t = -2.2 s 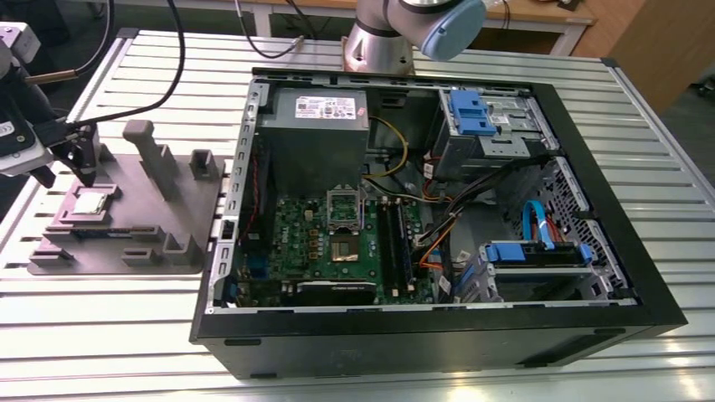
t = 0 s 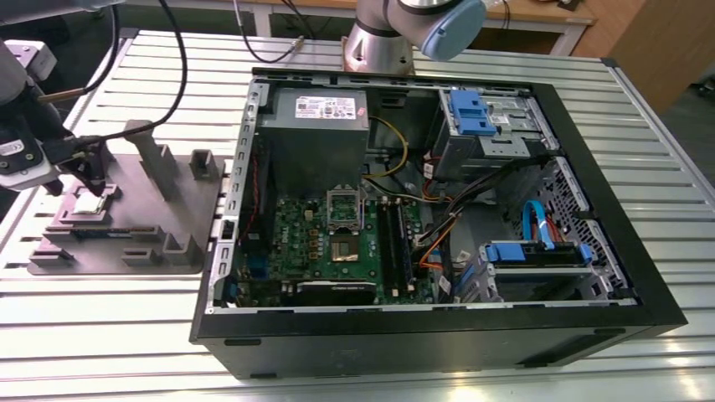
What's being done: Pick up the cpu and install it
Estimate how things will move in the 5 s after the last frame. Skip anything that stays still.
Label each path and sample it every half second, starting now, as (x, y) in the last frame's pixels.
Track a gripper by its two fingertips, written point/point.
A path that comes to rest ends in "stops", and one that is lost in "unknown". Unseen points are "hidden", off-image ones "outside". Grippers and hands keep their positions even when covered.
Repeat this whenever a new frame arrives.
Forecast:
gripper: (103, 201)/(69, 201) (107, 202)/(69, 203) (109, 205)/(71, 205) (110, 206)/(73, 207) (111, 208)/(74, 208) (112, 209)/(75, 210) (113, 210)/(76, 210) stops

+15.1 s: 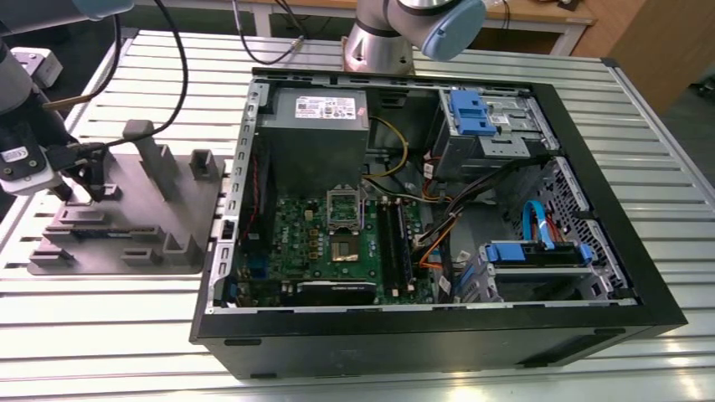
silver square CPU: (79, 194) (74, 189) (68, 182) (60, 173) (51, 162) (38, 149) (25, 135) (12, 121) (5, 113) (1, 108) (0, 105)
gripper: (103, 205)/(75, 205) (100, 200)/(71, 200) (92, 192)/(63, 192) (85, 182)/(54, 183) (76, 172)/(44, 172) (66, 160)/(32, 160) (55, 147)/(20, 147) (43, 133)/(7, 133) (35, 124)/outside (30, 118)/outside (30, 118)/outside

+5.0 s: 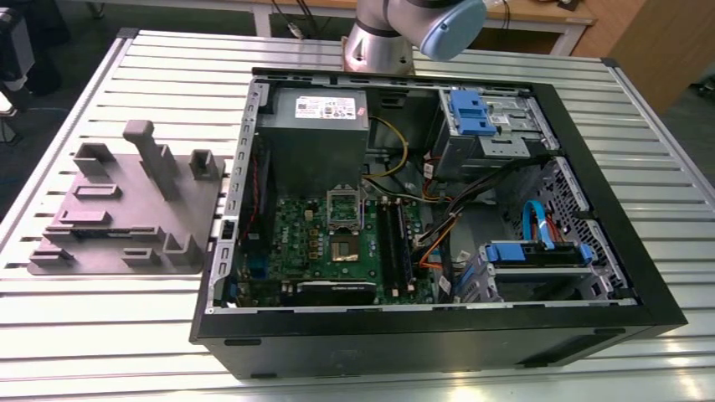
silver square CPU: (0, 105) (0, 105) (5, 105) (10, 105) (15, 105) (20, 105) (26, 105) (31, 105) stops
gripper: (30, 118)/outside (32, 117)/outside (39, 118)/(1, 117) (42, 118)/(4, 117) (47, 118)/(9, 117) (54, 118)/(16, 117) (62, 118)/(24, 118) (62, 118)/(25, 118) stops

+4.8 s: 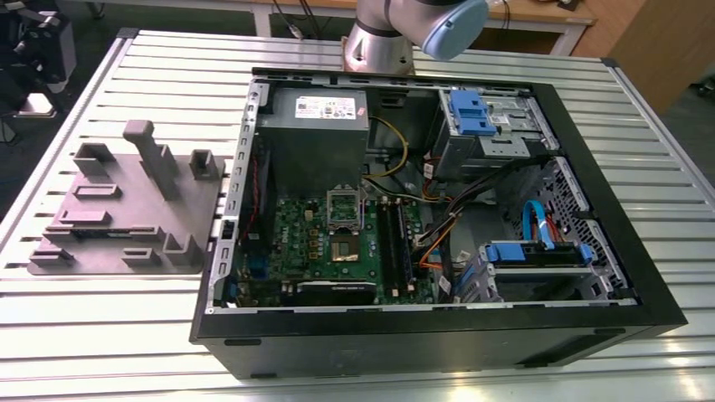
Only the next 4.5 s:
silver square CPU: (36, 105) (39, 105) (41, 105) (42, 105) (44, 105) (47, 105) (53, 105) (60, 105) (68, 105) (68, 105)
gripper: (67, 118)/(30, 118) (71, 118)/(34, 118) (72, 118)/(34, 118) (73, 118)/(36, 118) (74, 118)/(37, 118) (77, 118)/(40, 118) (83, 118)/(46, 118) (92, 119)/(54, 118) (98, 119)/(61, 118) (98, 119)/(61, 118)

